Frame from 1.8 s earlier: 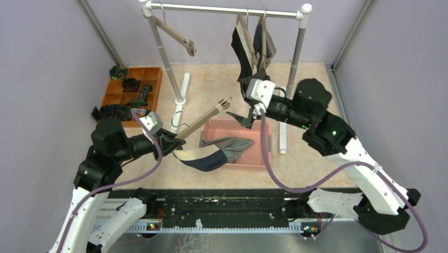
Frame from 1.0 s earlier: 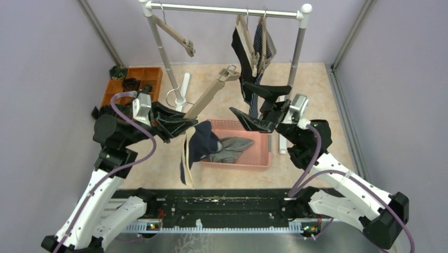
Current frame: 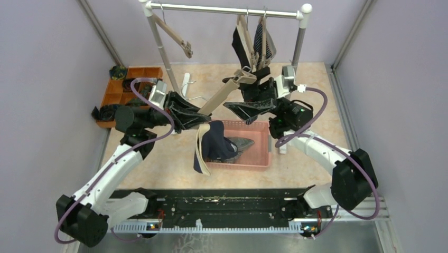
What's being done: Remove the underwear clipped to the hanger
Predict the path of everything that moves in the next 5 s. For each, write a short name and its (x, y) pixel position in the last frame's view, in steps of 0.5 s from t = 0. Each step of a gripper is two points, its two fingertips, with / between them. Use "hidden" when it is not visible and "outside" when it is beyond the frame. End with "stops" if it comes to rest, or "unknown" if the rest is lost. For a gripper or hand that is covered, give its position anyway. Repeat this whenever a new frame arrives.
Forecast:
beige clip hanger: (219, 96) (223, 96) (224, 96) (228, 96) (234, 94) (235, 92) stops
navy underwear with cream waistband: (213, 145) (213, 146) (214, 145) (216, 141) (221, 138) stops
robot's left gripper: (211, 115)/(211, 117) (216, 117)/(216, 119) (214, 112)/(214, 117) (204, 110)/(206, 120) (207, 113)/(209, 122) (207, 110)/(211, 124) (205, 101)/(211, 115) (204, 105)/(208, 119) (206, 104)/(211, 120) stops
robot's right gripper: (225, 102)/(224, 80) (216, 95)/(217, 86) (215, 92)/(215, 89) (220, 92)/(220, 89) (225, 88)/(225, 85) (227, 85)/(228, 82) stops

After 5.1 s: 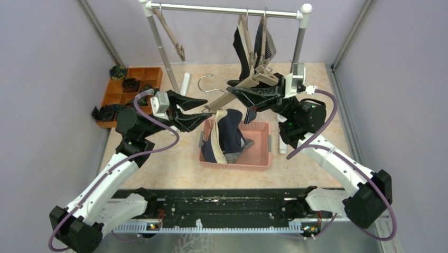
navy underwear with cream waistband: (223, 136) (223, 137) (223, 137) (222, 138) (222, 141) (222, 141) (221, 140) (221, 140) (221, 140) (225, 148) (227, 154)
robot's left gripper: (207, 102)/(211, 113) (210, 106)/(212, 113) (212, 107)/(213, 114) (211, 105)/(214, 118) (211, 110)/(213, 118) (210, 110)/(211, 117) (211, 108)/(213, 116) (206, 105)/(210, 122) (208, 106)/(212, 116) (213, 112)/(213, 112) (209, 104)/(213, 121)

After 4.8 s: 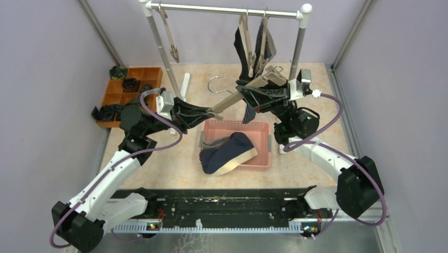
beige clip hanger: (242, 92) (238, 93) (235, 94) (223, 89) (207, 79) (191, 69) (194, 57) (197, 42) (196, 25) (183, 20) (183, 29)
robot's left gripper: (213, 112)/(213, 113) (205, 101)/(209, 116) (211, 101)/(213, 113) (214, 104)/(215, 110) (212, 107)/(212, 107) (183, 91)/(183, 91) (191, 86)/(191, 86) (195, 57)/(195, 57) (197, 38)/(197, 38) (184, 36)/(184, 36) (178, 41)/(185, 41)
robot's right gripper: (237, 84)/(238, 81) (235, 88)/(235, 85) (227, 89)/(227, 86) (221, 86)/(221, 83) (219, 85)/(219, 80) (224, 89)/(230, 78) (233, 91)/(240, 82) (238, 92)/(245, 84) (242, 93)/(249, 86) stops

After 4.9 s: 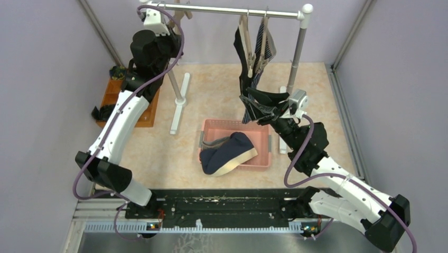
beige clip hanger: (178, 22) (217, 73) (241, 103) (241, 103) (241, 103) (241, 103) (241, 103) (241, 103) (241, 103) (247, 104) (252, 105)
robot's left gripper: (178, 37)/(181, 36) (174, 44)/(181, 44) (183, 54)/(190, 54) (192, 62)/(198, 63) (206, 74)/(211, 75) (215, 81)/(220, 83) (220, 94)/(224, 96) (220, 105)/(225, 107) (226, 108)/(231, 110) (232, 110)/(234, 111) (234, 108)/(234, 108)

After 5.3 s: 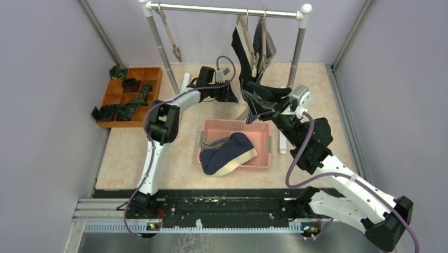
hanger with navy striped underwear: (262, 57) (262, 57) (262, 57) (262, 57) (262, 58) (262, 58) (262, 59) (261, 63) (260, 70) (255, 71) (252, 70)
robot's left gripper: (235, 101)/(238, 101) (235, 108)/(237, 107) (238, 107)/(241, 106) (241, 102)/(241, 102) (233, 102)/(233, 102) (232, 99)/(235, 99) (238, 103)/(246, 104) (240, 104)/(249, 106) (246, 109)/(254, 113) (251, 114)/(254, 115) (244, 112)/(248, 113)
robot's right gripper: (243, 89)/(249, 82) (244, 90)/(251, 84) (246, 90)/(252, 85) (246, 91)/(253, 84) (246, 93)/(253, 86) (258, 90)/(267, 86) (263, 92)/(271, 88) (261, 94)/(270, 88) (263, 94)/(272, 88) (269, 95)/(279, 89) (271, 95)/(280, 89)

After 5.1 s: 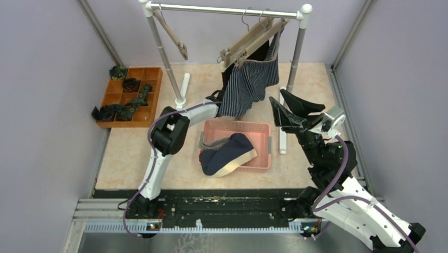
beige clip hanger: hidden hidden (199, 88) (207, 96) (210, 104) (208, 104) (207, 104) (207, 105) (207, 104) (206, 94) (205, 78)
hanger with black underwear: (241, 56) (242, 56) (242, 56) (245, 54) stops
hanger with navy striped underwear: (251, 70) (255, 68) (257, 66) (261, 61) (262, 58) stops
robot's left gripper: (239, 109)/(243, 110) (202, 98)/(206, 99) (195, 95)/(198, 96) (201, 93)/(205, 96) (202, 85)/(203, 86) (198, 93)/(205, 98) (197, 112)/(205, 115) (200, 115)/(208, 118) (205, 114)/(205, 114) (202, 112)/(204, 113) (201, 89)/(204, 89)
robot's right gripper: (270, 95)/(280, 89) (269, 97)/(278, 90) (264, 97)/(274, 90) (258, 99)/(267, 92) (266, 106)/(275, 98) (252, 101)/(260, 93) (247, 98)/(255, 90) (241, 97)/(249, 89) (240, 96)/(249, 88) (241, 95)/(250, 87) (250, 99)/(260, 91)

